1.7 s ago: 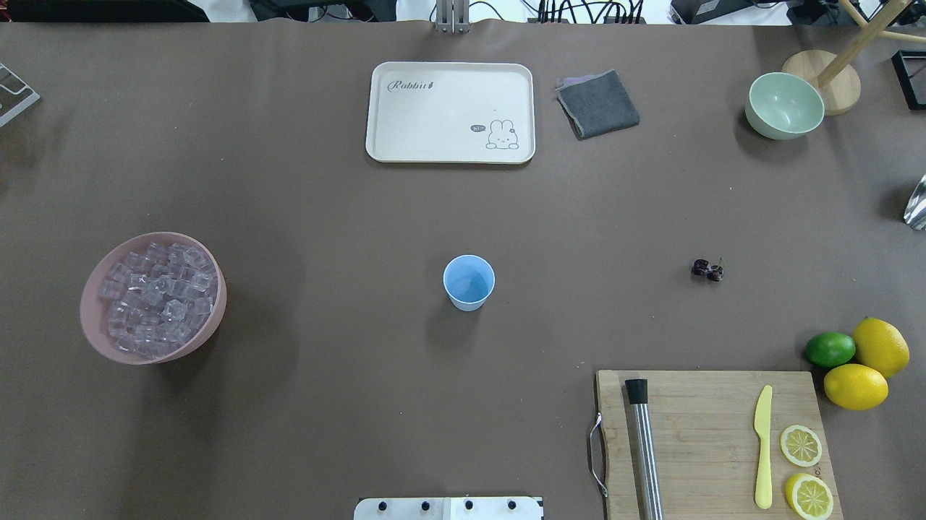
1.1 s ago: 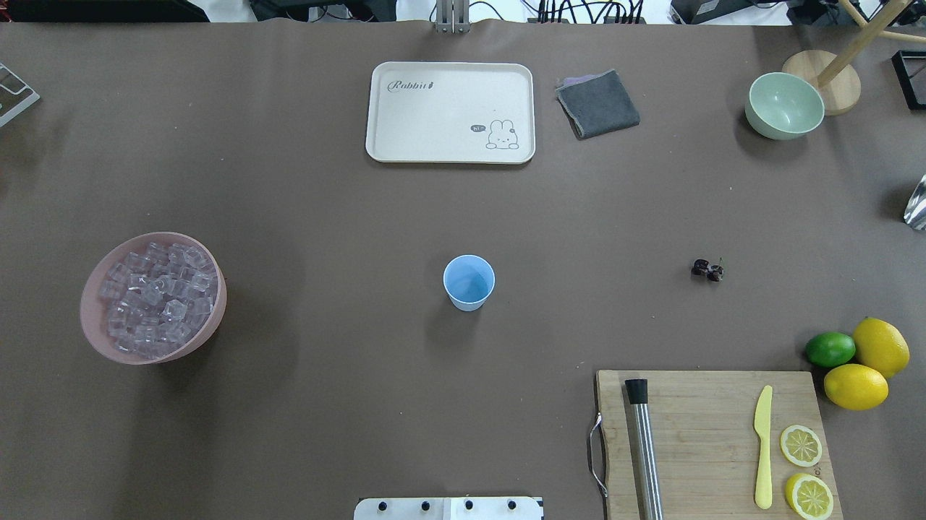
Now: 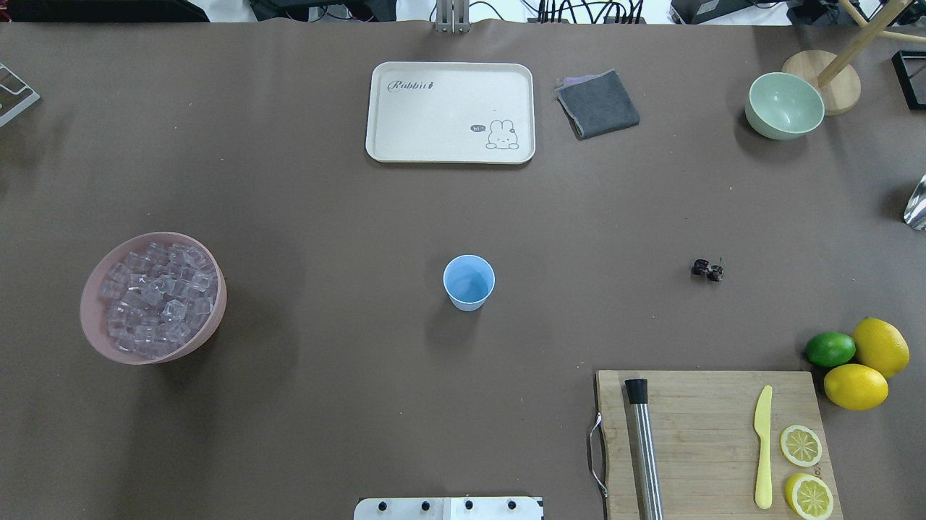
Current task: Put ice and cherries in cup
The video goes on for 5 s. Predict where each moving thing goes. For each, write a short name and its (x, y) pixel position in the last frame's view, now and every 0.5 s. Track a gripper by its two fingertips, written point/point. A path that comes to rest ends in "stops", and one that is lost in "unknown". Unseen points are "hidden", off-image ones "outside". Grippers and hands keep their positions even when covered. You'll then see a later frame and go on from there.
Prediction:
robot's left gripper: outside outside outside outside/(49, 267) (55, 301)/(112, 297) (93, 335)/(146, 338) (107, 337)/(153, 348) (117, 320)/(155, 335) (135, 313)/(172, 328) (123, 319)/(159, 331) (127, 323)/(163, 334)

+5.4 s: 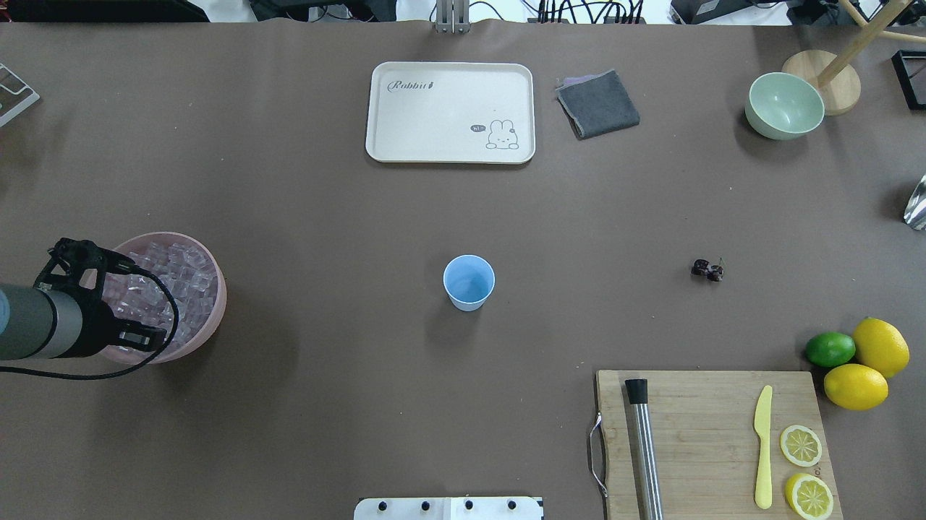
clear ice cube: hidden hidden hidden (147, 338) (146, 334) (181, 304) (292, 265) (399, 253) (457, 244) hidden hidden
robot's left gripper: (126, 325)/(161, 335) (129, 326)/(160, 336) (131, 327)/(158, 335) (137, 329)/(153, 334) (133, 322)/(150, 327) (157, 303)/(172, 307) (281, 262)/(299, 264) (389, 251)/(407, 250) (442, 260)/(460, 258) (454, 270)/(471, 269) (450, 271)/(476, 268)

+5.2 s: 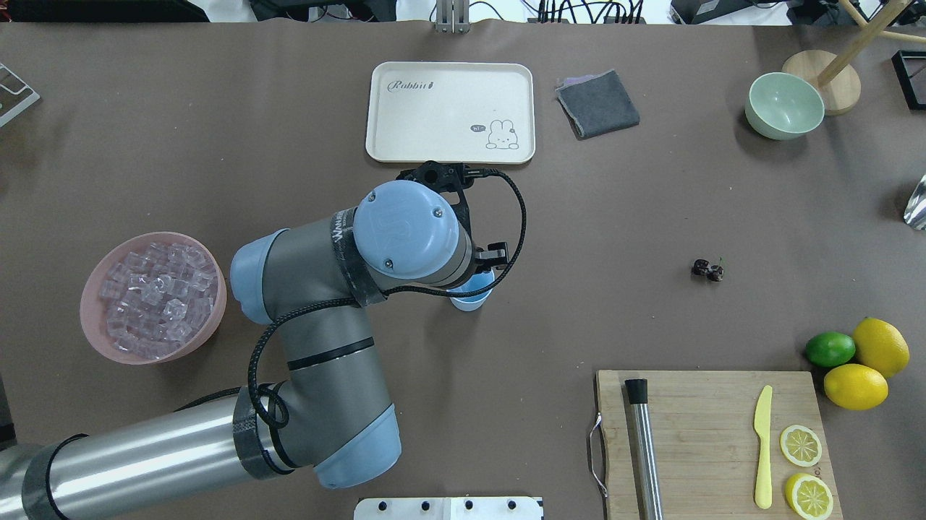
robot's left gripper: (440, 271)/(480, 267) (350, 259)/(400, 263) (235, 261)/(281, 281) (143, 268)/(182, 293) (130, 260)/(165, 285) (145, 272)/(178, 297) (160, 287)/(191, 313) (159, 293)/(187, 316) (161, 298)/(187, 317) (166, 303)/(189, 321) (169, 308)/(181, 317)
robot's right gripper: outside (918, 279)/outside (909, 282)/outside (910, 284)/outside (907, 288)/outside stops

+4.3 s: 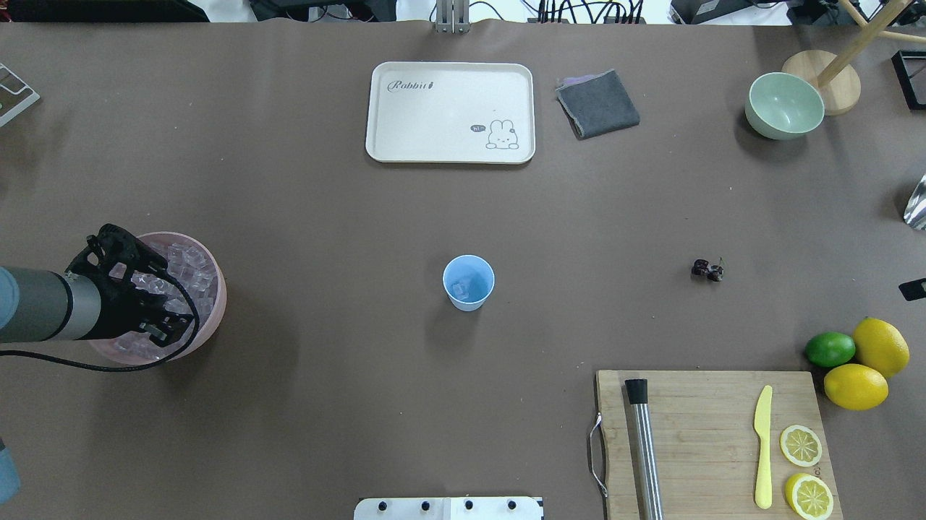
clear ice cube: hidden hidden hidden (215, 299) (273, 282) hidden hidden hidden hidden (475, 290) (475, 290)
robot's left gripper: (164, 302)/(189, 321) (171, 308)/(183, 317) (161, 308)/(174, 317) (193, 292)/(206, 301) (311, 272)/(328, 276) (405, 272)/(422, 273) (446, 279)/(464, 280) (459, 274)/(477, 275) (461, 270)/(478, 270) (440, 266)/(490, 268) (352, 244)/(404, 253)
robot's right gripper: (904, 292)/outside (904, 294)/outside (904, 294)/outside (898, 291)/(925, 268) (880, 289)/(907, 266) (870, 292)/(896, 269) (868, 296)/(894, 273) (868, 300)/(894, 276) (869, 301)/(894, 277) (867, 300)/(893, 277) (847, 287)/(877, 267)

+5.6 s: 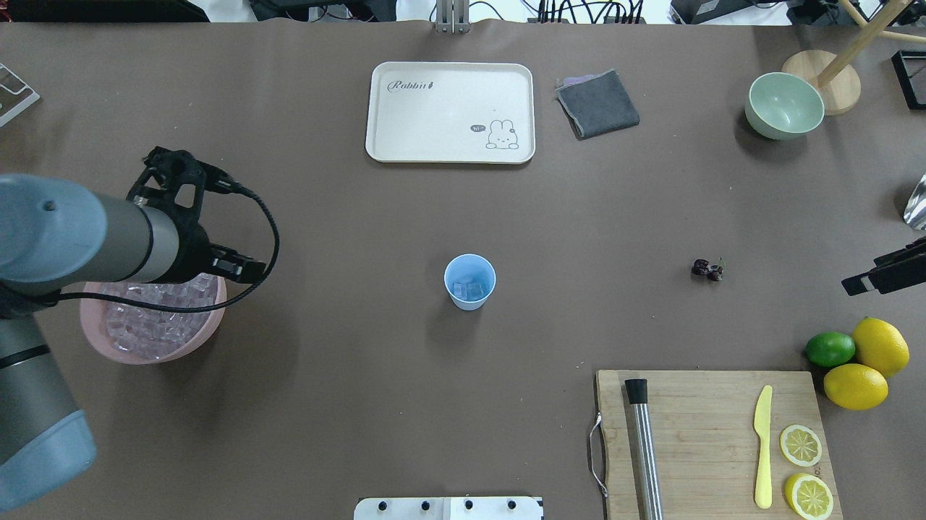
robot's left gripper: (206, 249)/(256, 268) (81, 295)/(128, 316) (74, 298)/(112, 322) (91, 298)/(114, 325) (114, 319)/(130, 345) (113, 316)/(125, 341) (110, 315)/(121, 335) (106, 306)/(117, 325) stops
robot's right gripper: (846, 288)/(877, 266) (849, 292)/(879, 271) (850, 295)/(880, 274) (850, 295)/(880, 274) (851, 295)/(881, 274) (857, 301)/(888, 280) stops

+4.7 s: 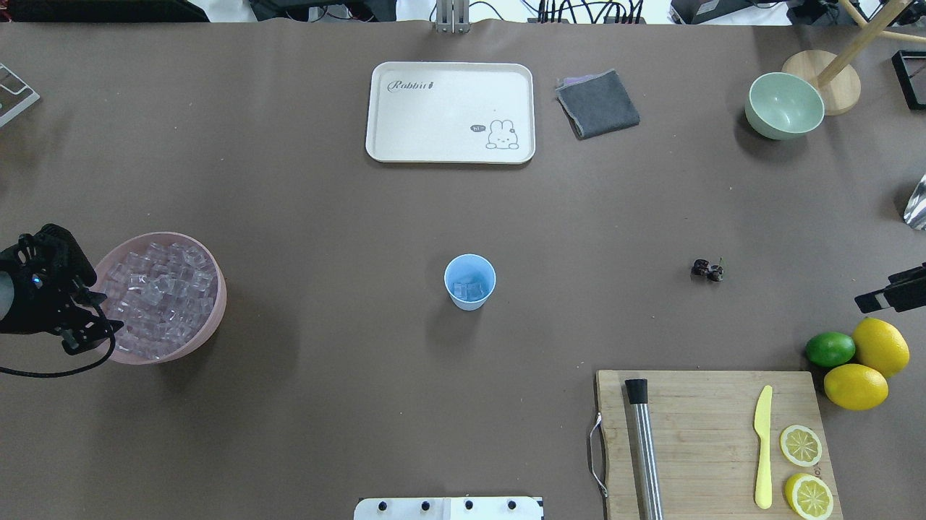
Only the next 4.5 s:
clear ice cube: (119, 315) (119, 315) (119, 315) (119, 315) (120, 321) (136, 315) (156, 305) (237, 293) (403, 297) hidden
robot's left gripper: (102, 301)/(118, 327) (105, 304)/(121, 328) (106, 306)/(122, 329) (107, 310)/(123, 333) (113, 319)/(124, 334) (115, 319)/(122, 328) (127, 311)/(135, 321) (257, 281)/(267, 288) (395, 287)/(409, 291) (468, 262)/(482, 264)
robot's right gripper: (859, 305)/(891, 284) (858, 304)/(890, 283) (858, 303)/(889, 283) (856, 302)/(888, 282) (856, 302)/(887, 281) (856, 303)/(887, 282) (854, 303)/(886, 282) (851, 304)/(882, 283) (843, 303)/(874, 283) (840, 306)/(871, 286)

